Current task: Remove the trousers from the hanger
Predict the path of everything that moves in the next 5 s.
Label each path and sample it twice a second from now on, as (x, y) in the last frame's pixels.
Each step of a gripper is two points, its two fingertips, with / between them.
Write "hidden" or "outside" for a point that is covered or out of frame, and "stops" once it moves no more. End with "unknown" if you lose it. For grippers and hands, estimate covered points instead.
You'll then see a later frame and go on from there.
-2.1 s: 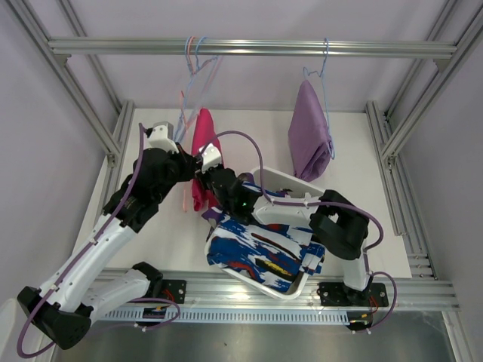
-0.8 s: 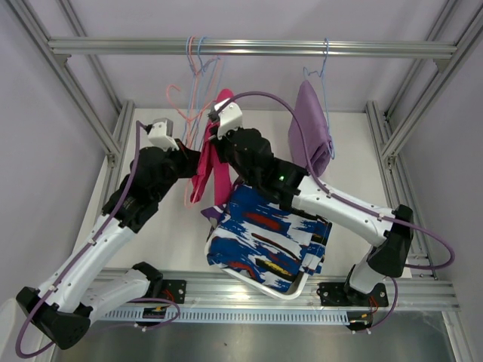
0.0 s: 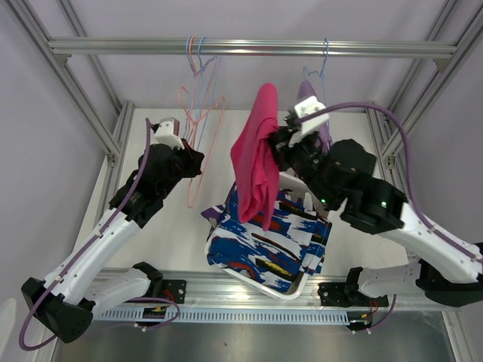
pink trousers: (257, 156) (319, 174) (341, 181) (321, 193) (286, 211) (271, 219) stops
pink wire hanger: (202, 143) (202, 143) (201, 143) (202, 143) (204, 143) (204, 143) (204, 143) (206, 145) (207, 145) (210, 139) (212, 113)
robot's left gripper: (202, 154)/(202, 154) (202, 154)/(202, 154) (201, 154)/(201, 154) (203, 155)/(203, 155) (204, 155)/(204, 155) (204, 155)/(204, 155) (204, 155)/(204, 155) (206, 156)/(206, 156) (206, 157)/(206, 157) (209, 155)/(209, 155) (215, 122)/(215, 122)
robot's right gripper: (266, 128)/(270, 126) (338, 146)/(342, 144) (362, 157)/(366, 155) (325, 169)/(329, 166) (266, 195)/(268, 192) (239, 246)/(251, 223) (238, 248)/(252, 222) (258, 204)/(266, 198) (263, 215)/(263, 215) (260, 210)/(279, 201) (272, 203)/(292, 193)

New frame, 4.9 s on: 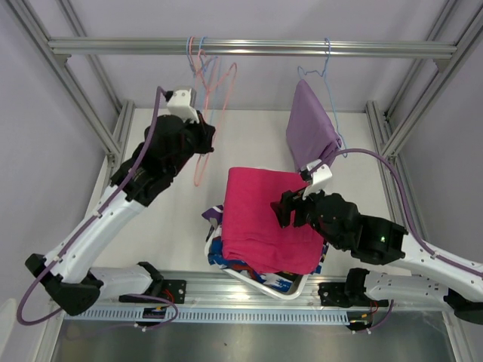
pink wire hanger: (212, 115) (210, 98) (209, 93) (209, 98) stops
robot's left gripper: (213, 128)/(213, 128) (220, 103)/(220, 103) (211, 101)/(211, 101) (212, 112)/(212, 112) (201, 120)/(212, 119) (209, 110)/(224, 111) (273, 108)/(287, 109) (327, 103)/(341, 104) (332, 113)/(347, 112) (338, 112)/(353, 110) (348, 100)/(351, 100)
robot's right gripper: (272, 203)/(292, 193) (274, 202)/(295, 192) (274, 205)/(293, 195) (274, 207)/(293, 197) (277, 208)/(296, 198) (282, 207)/(304, 195) (336, 192)/(361, 183) (347, 199)/(372, 191) (358, 203)/(381, 195) (356, 208)/(376, 199) (354, 212)/(373, 203)

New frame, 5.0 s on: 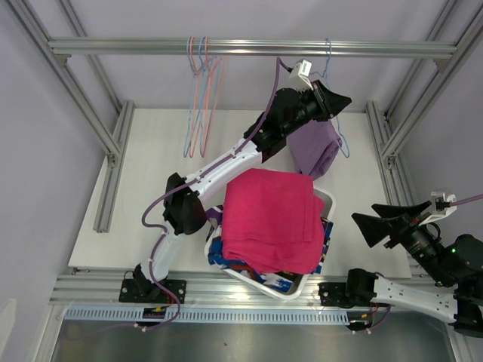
purple trousers: (312, 134) (308, 127) (305, 122) (299, 122) (272, 128) (212, 143) (186, 150) (199, 153) stops
pink wire hanger: (211, 99) (211, 99) (211, 99) (211, 99) (210, 99) (201, 97) (183, 95) (189, 97) stops
blue wire hanger: (326, 101) (323, 98) (322, 92) (302, 92) (248, 102) (192, 127) (179, 139) stops
robot's left gripper: (348, 100)/(350, 100) (347, 101)/(347, 101) (345, 96)/(345, 96) (324, 96)/(324, 96) (248, 102)/(248, 102) (196, 127)/(196, 127) (185, 138)/(185, 138) (180, 139)/(180, 139) stops
robot's right gripper: (354, 212)/(373, 204) (348, 216)/(367, 208) (342, 218)/(361, 209) (335, 217)/(355, 208) (308, 212)/(331, 201) (268, 208)/(294, 194) (227, 197)/(251, 180) (190, 195)/(211, 175) (187, 187)/(209, 168) (191, 175)/(213, 159) (194, 166)/(204, 158)

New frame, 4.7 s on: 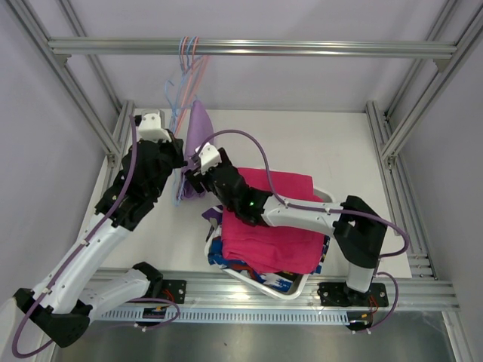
purple trousers: (198, 151) (197, 151) (195, 152) (206, 154) (220, 152) (237, 155) (273, 161) (319, 162) (352, 161) (311, 198) (289, 225)
pink wire hanger: (189, 97) (188, 97) (187, 97) (197, 97) stops
blue wire hanger: (181, 141) (181, 140) (181, 140) (187, 136) (189, 134) (190, 136) stops
robot's right gripper: (194, 171)/(213, 157) (193, 163)/(198, 159) (192, 154)/(192, 154) (209, 135)/(209, 135) (245, 117)/(245, 117) (279, 109)/(279, 109) (330, 109)/(331, 109) (392, 104)/(392, 104) (432, 100)/(432, 100) (353, 155)/(354, 155) (247, 209)/(247, 209)

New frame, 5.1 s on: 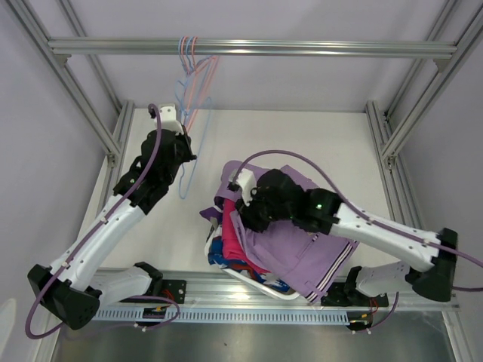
blue wire hanger: (192, 138) (191, 137) (190, 136) (197, 131) (206, 116) (209, 97) (206, 93) (201, 98) stops
robot's left gripper: (188, 138)/(188, 138) (188, 138)/(188, 138) (186, 137)/(186, 137) (192, 133)/(192, 133) (204, 119)/(204, 119) (211, 95)/(211, 95) (203, 94)/(203, 94) (200, 104)/(202, 104) (184, 119)/(206, 119) (149, 141)/(180, 142) (142, 169)/(172, 167)
robot's right gripper: (239, 222)/(241, 218) (229, 218)/(244, 191) (234, 185)/(254, 165) (252, 209)/(272, 191) (264, 218)/(285, 199) (267, 220)/(288, 201) (268, 221)/(290, 202) (268, 221)/(289, 203) (266, 222)/(289, 202) (275, 194)/(304, 179) (304, 166)/(336, 161)

